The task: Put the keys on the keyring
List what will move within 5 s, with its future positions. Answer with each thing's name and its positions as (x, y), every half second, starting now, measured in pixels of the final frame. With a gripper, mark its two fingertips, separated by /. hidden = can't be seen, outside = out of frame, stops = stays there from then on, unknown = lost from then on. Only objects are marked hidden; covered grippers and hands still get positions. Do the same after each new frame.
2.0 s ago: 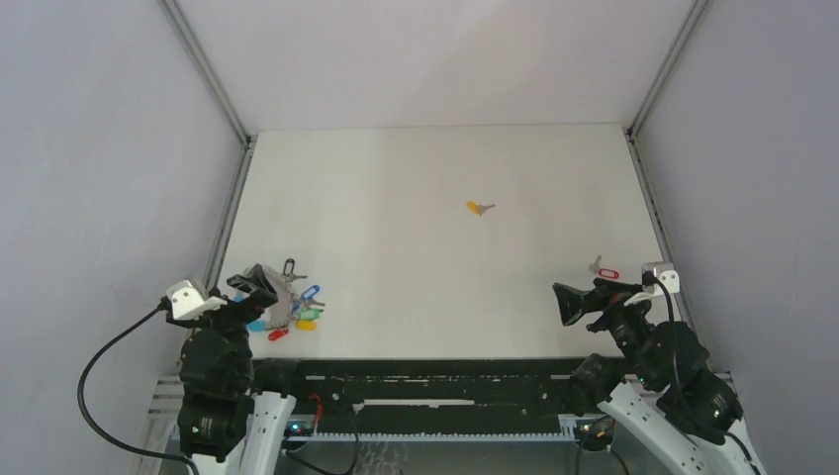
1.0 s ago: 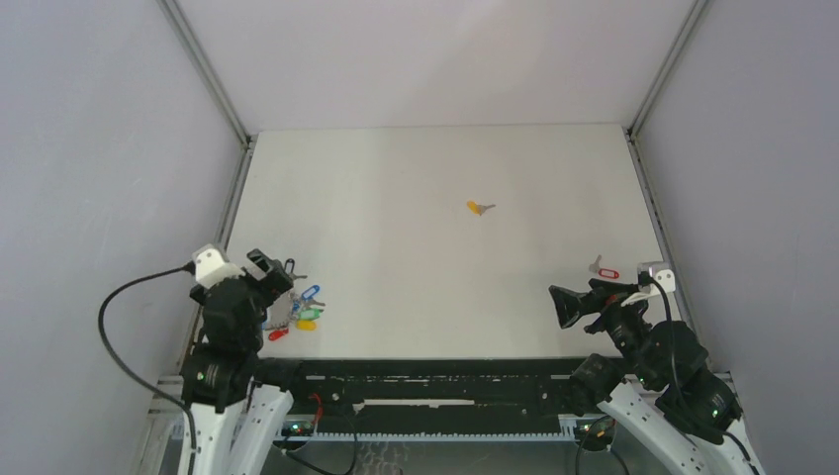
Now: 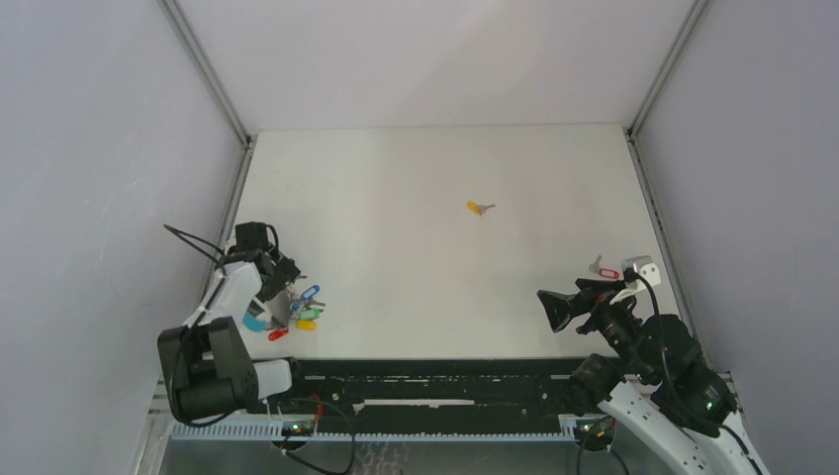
blue-handled keyring with tagged keys: (275, 300) (277, 300) (289, 299) (358, 271) (401, 245) (389, 221) (385, 216) (394, 218) (404, 223) stops
robot's left gripper: (263, 308)/(289, 283) (269, 298)/(289, 280) (291, 287)/(307, 279) (350, 260)/(368, 260) (403, 244)/(418, 255) (387, 226)/(401, 241) (383, 229)/(394, 247) (390, 229)/(399, 247) (398, 232)/(408, 252) stops
robot's right gripper: (540, 290)/(577, 279) (539, 291)/(575, 280) (537, 289)/(573, 278) (532, 290)/(569, 278) (520, 286)/(558, 275) (495, 275)/(530, 261) (473, 265)/(503, 243) (461, 267)/(483, 240) (451, 257)/(464, 237) (444, 252)/(447, 246) (439, 250)/(442, 245)

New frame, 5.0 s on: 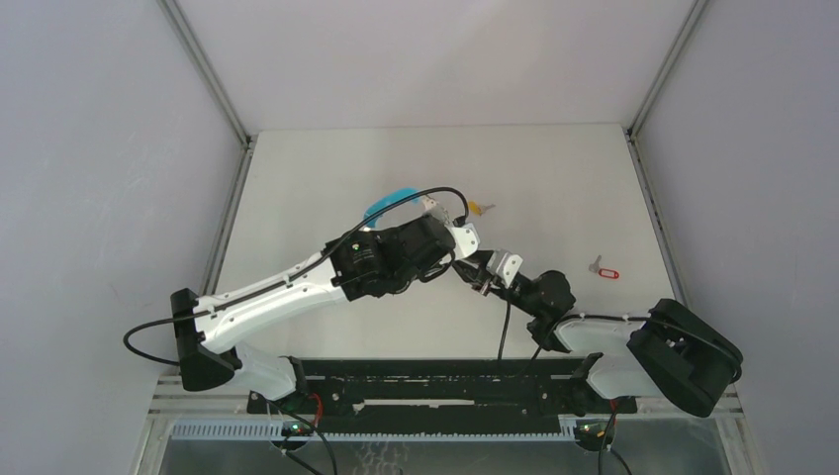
blue-handled keyring with tagged keys: (409, 223) (409, 220) (409, 221) (409, 222) (409, 222) (409, 223) (409, 223) (410, 245) (412, 269) (415, 288) (423, 281)
robot's left gripper: (403, 234)/(412, 254) (404, 231)/(414, 251) (405, 232)/(415, 252) (404, 233)/(414, 253) (404, 234)/(414, 254) (405, 235)/(415, 255) (404, 236)/(415, 256) (404, 250)/(418, 267) (414, 273)/(429, 285) (400, 272)/(420, 282) (390, 256)/(409, 271)
robot's right gripper: (439, 250)/(441, 246) (435, 252)/(437, 248) (436, 249)/(438, 245) (438, 245)/(440, 242) (437, 246)/(440, 242) (436, 243)/(439, 239) (437, 242)/(437, 241) (438, 248)/(439, 247) (439, 261)/(439, 260) (431, 268)/(432, 267) (425, 256)/(425, 256)

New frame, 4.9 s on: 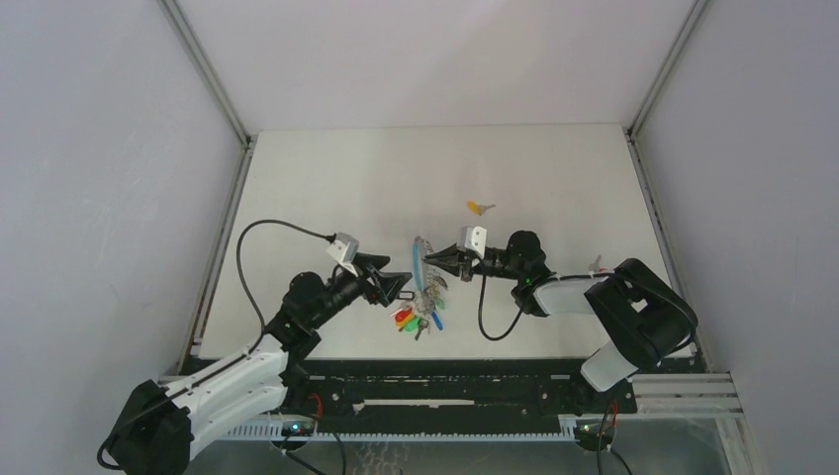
robot's left gripper: (390, 258)/(410, 272) (390, 248)/(410, 269) (406, 260)/(419, 285) (419, 267)/(423, 280) (425, 269)/(427, 277) (427, 275)/(427, 275) (419, 272)/(419, 272) stops
robot's right gripper: (425, 256)/(425, 255) (426, 259)/(426, 259) (427, 264)/(427, 263) (426, 268)/(426, 268) (425, 271)/(424, 271) (423, 272)/(423, 271) (428, 275)/(427, 266) (425, 275)/(424, 271) (421, 280)/(421, 273) (421, 288)/(418, 259) (428, 275)/(427, 249)

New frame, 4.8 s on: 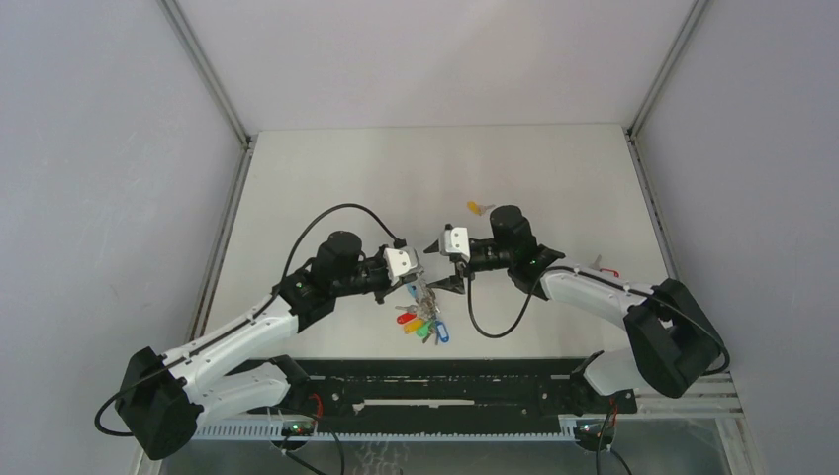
robot's right gripper: (426, 283)/(424, 252) (427, 273)/(427, 247) (425, 273)/(424, 256) (418, 272)/(416, 259) (429, 253)/(431, 241) (431, 277)/(430, 257) (423, 274)/(423, 268) (428, 255)/(428, 250) (430, 276)/(430, 272) (427, 288)/(426, 284) (424, 284)/(423, 278)

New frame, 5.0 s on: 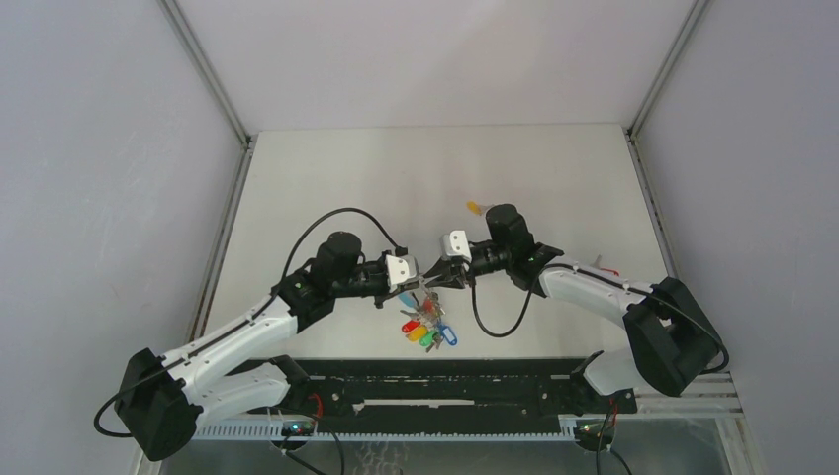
blue-handled keyring with tagged keys: (421, 298) (421, 298) (421, 298) (419, 294) (418, 283) (419, 283) (419, 295) (425, 279) stops
robot's left gripper: (419, 285)/(419, 285) (419, 285)/(419, 285) (419, 285)/(419, 285) (410, 264)/(416, 279) (403, 241)/(415, 263) (405, 244)/(418, 267) (397, 239)/(414, 257) (385, 230)/(402, 244) (405, 254)/(415, 272) (418, 264)/(423, 277) (423, 262)/(426, 270)
robot's right gripper: (424, 284)/(423, 278) (419, 285)/(418, 280) (419, 285)/(419, 283) (421, 276)/(421, 275) (426, 271)/(425, 270) (421, 272)/(421, 271) (418, 279)/(418, 279) (425, 264)/(425, 263) stops

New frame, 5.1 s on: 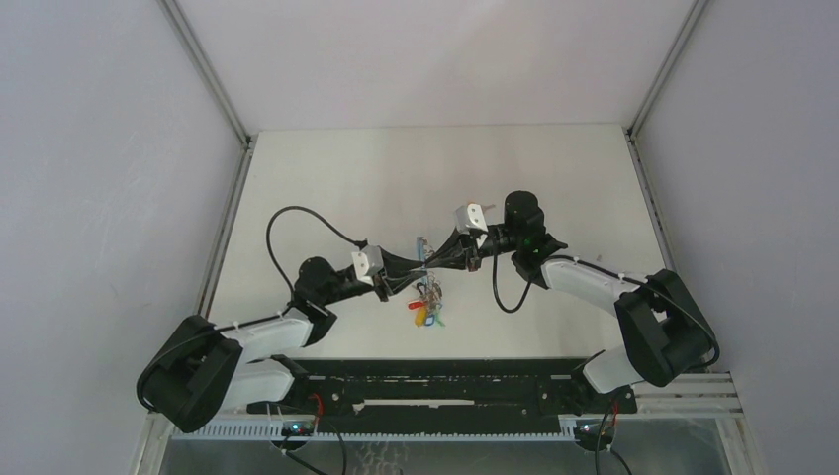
robot's right gripper: (425, 262)/(425, 261) (425, 265)/(424, 264) (434, 269)/(432, 256) (432, 264)/(432, 247) (431, 248)/(435, 233) (430, 263)/(430, 251) (421, 271)/(420, 263) stops

